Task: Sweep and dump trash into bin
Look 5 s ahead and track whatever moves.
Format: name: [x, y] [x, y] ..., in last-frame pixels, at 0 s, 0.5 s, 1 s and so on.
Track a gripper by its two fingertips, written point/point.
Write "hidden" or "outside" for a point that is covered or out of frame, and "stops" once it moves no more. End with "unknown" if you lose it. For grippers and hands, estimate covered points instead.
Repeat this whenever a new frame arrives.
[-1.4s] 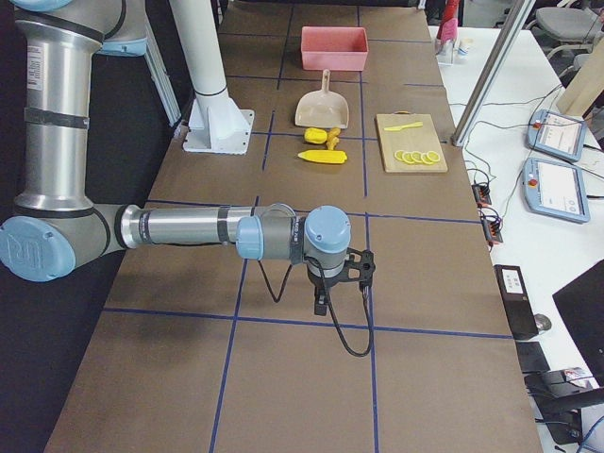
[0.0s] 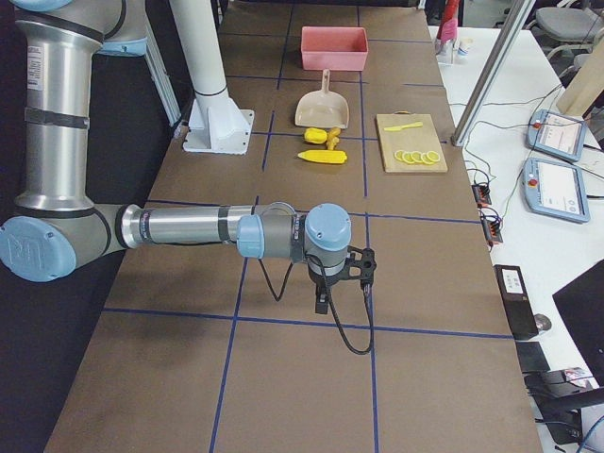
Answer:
beige hand brush with black bristles: hidden hidden hidden [305, 253] [305, 253] [305, 253] [305, 253] [305, 253] [308, 245] [313, 232] [317, 219]
robot's left gripper: outside outside [360, 2]/[353, 9] [364, 17]/[355, 23] [365, 22]/[355, 28] [364, 25]/[354, 30] [363, 25]/[353, 31] [363, 25]/[353, 31] [363, 25]/[353, 31] [364, 25]/[354, 31] [361, 36]/[349, 41]
robot's right gripper: [326, 273]/[323, 306] [332, 267]/[329, 300] [332, 254]/[328, 286] [331, 234]/[326, 263] [316, 226]/[310, 252] [295, 226]/[290, 251] [290, 232]/[286, 255] [284, 234]/[280, 257] [282, 238]/[277, 253] [283, 234]/[281, 240] [293, 212]/[291, 219]

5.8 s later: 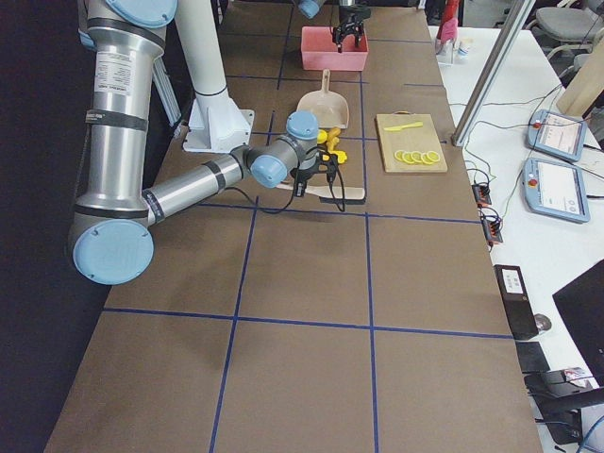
beige hand brush with black bristles: [327, 193] [331, 179] [332, 169] [330, 168] [327, 166] [324, 165] [319, 164] [314, 163] [313, 166] [312, 159] [310, 150]
robot's left gripper: [357, 48]/[342, 53] [341, 63]/[323, 65] [338, 72]/[319, 73] [337, 79]/[318, 78] [334, 88]/[315, 86] [330, 92]/[311, 90] stops
robot's right gripper: [302, 190]/[301, 197] [309, 170]/[308, 176] [308, 163]/[306, 169] [306, 161]/[304, 166] [305, 161]/[303, 166] [298, 158]/[297, 164] [293, 150]/[292, 154] [291, 159]/[290, 163] [291, 162]/[290, 166] [289, 157]/[288, 161] [288, 148]/[288, 152]

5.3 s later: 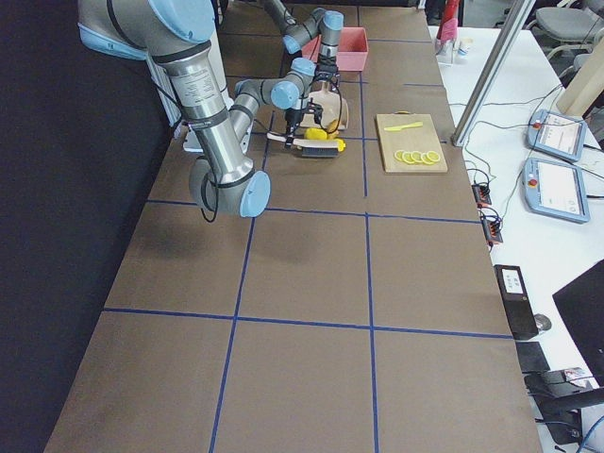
beige hand brush with black bristles: [310, 145] [308, 140] [306, 133] [306, 126] [305, 118] [307, 111] [312, 110] [316, 110] [319, 111] [321, 112] [324, 114]
yellow toy corn cob: [322, 145] [320, 139] [318, 133] [317, 125] [316, 118] [318, 116] [319, 116] stops
yellow oval toy vegetable: [315, 135] [313, 130] [312, 125] [311, 118] [310, 112] [310, 106] stops
tan toy ginger root: [332, 130] [334, 126] [334, 121] [334, 116] [333, 111] stops
robot's right gripper: [287, 143]/[287, 147] [286, 137]/[286, 141] [285, 131]/[285, 135] [283, 124]/[284, 128] [285, 117]/[285, 121] [287, 112]/[287, 116] [289, 108]/[289, 112] [296, 108]/[296, 112] [299, 111]/[299, 115] stops

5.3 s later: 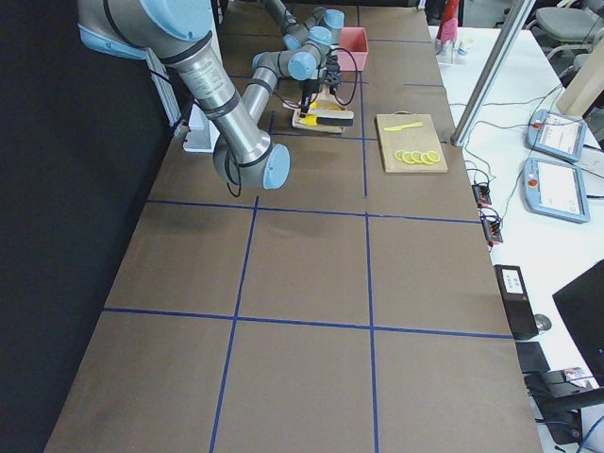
beige hand brush with black bristles: [325, 115] [325, 116] [326, 118] [326, 119] [328, 120] [329, 124] [329, 133] [325, 129] [320, 125] [317, 120] [314, 114]
yellow toy corn cob: [322, 120] [325, 121] [328, 123] [331, 124] [332, 132] [335, 133] [340, 127] [334, 126] [328, 124] [325, 121] [324, 118]
yellow oval toy vegetable: [311, 106] [314, 107] [316, 108] [318, 109] [319, 111] [320, 114] [320, 116] [319, 114] [318, 113] [317, 109] [315, 104]
robot's right gripper: [303, 113]/[302, 117] [302, 115]/[302, 119] [303, 116]/[302, 120] [303, 117]/[303, 122] [304, 118]/[303, 122] [309, 126]/[309, 130] [305, 138]/[307, 141] [305, 141]/[306, 143] [301, 131]/[303, 134] [293, 124]/[295, 127] [291, 116]/[293, 118]

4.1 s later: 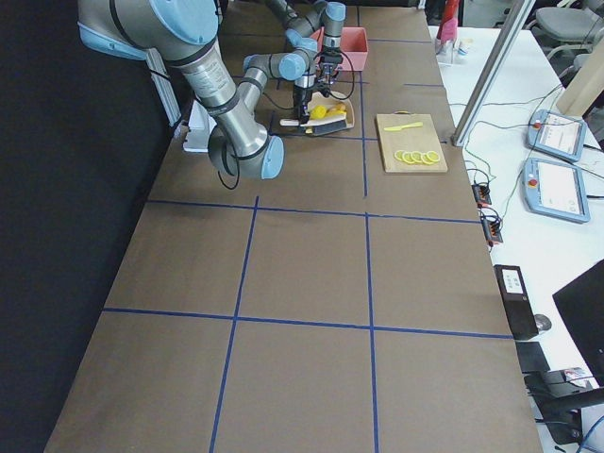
beige hand brush with black bristles: [319, 125] [316, 119] [313, 113] [313, 107] [317, 102] [320, 97] [326, 93] [336, 90] [356, 105] [363, 120] [366, 134]
beige dustpan: [327, 108] [328, 108] [328, 108] [329, 109] [331, 110] [332, 111] [334, 111] [335, 109] [347, 91] [359, 62] [370, 32]
yellow toy corn cob: [327, 124] [325, 121] [324, 118] [325, 117] [328, 118] [332, 120] [335, 120] [333, 116] [345, 96] [358, 67] [370, 36]
yellow oval toy vegetable: [318, 112] [317, 108] [315, 103] [315, 103] [317, 108] [319, 112] [321, 114] [321, 110] [331, 91] [342, 64] [354, 34]
robot's left gripper: [329, 89]/[322, 89] [329, 89]/[322, 89] [328, 89]/[322, 89] [328, 90]/[322, 90] [326, 90]/[319, 90] [327, 93]/[320, 93] [328, 96]/[321, 95] [328, 94]/[321, 93] [333, 81]/[326, 80] [352, 47]/[345, 46] [360, 18]/[354, 18]
robot's right gripper: [299, 129]/[301, 132] [292, 122]/[294, 125] [291, 114]/[292, 117] [294, 111]/[296, 114] [298, 106]/[299, 110] [300, 102]/[301, 105] [301, 97]/[303, 100] [313, 95]/[314, 99] [329, 108]/[330, 113] [338, 129]/[338, 134] [338, 143]/[339, 148]

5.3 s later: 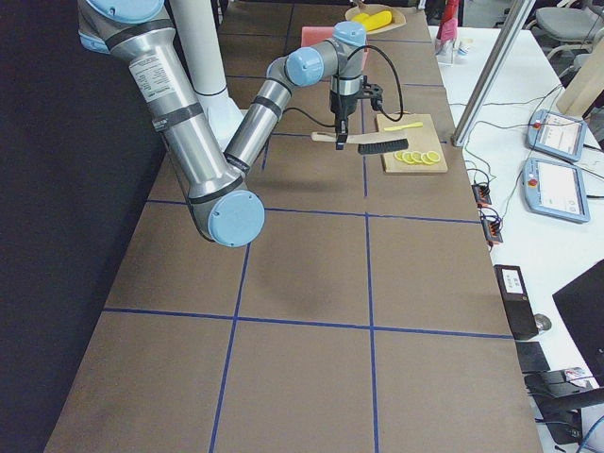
beige hand brush with black bristles: [367, 142] [367, 144] [366, 146] [366, 148] [366, 150] [365, 152] stops
beige dustpan: [376, 16] [368, 11] [360, 6] [353, 2] [349, 1] [345, 1] [340, 1] [335, 2] [331, 1] stops
yellow toy corn cob: [376, 21] [367, 15] [359, 9] [350, 4] [346, 3] [343, 5] [340, 15] [337, 25] hidden hidden hidden
yellow oval toy vegetable: [361, 19] [354, 13] [348, 7] [342, 2] [338, 1] [334, 2] [329, 7] [325, 12] [317, 30] [311, 51] [311, 51]
robot's left gripper: [360, 8]/[353, 8] outside outside outside outside outside outside outside outside stops
robot's right gripper: [339, 145]/[339, 150] [338, 147]/[339, 152] [337, 151]/[338, 156] [337, 151]/[338, 156] [337, 152]/[337, 157] stops

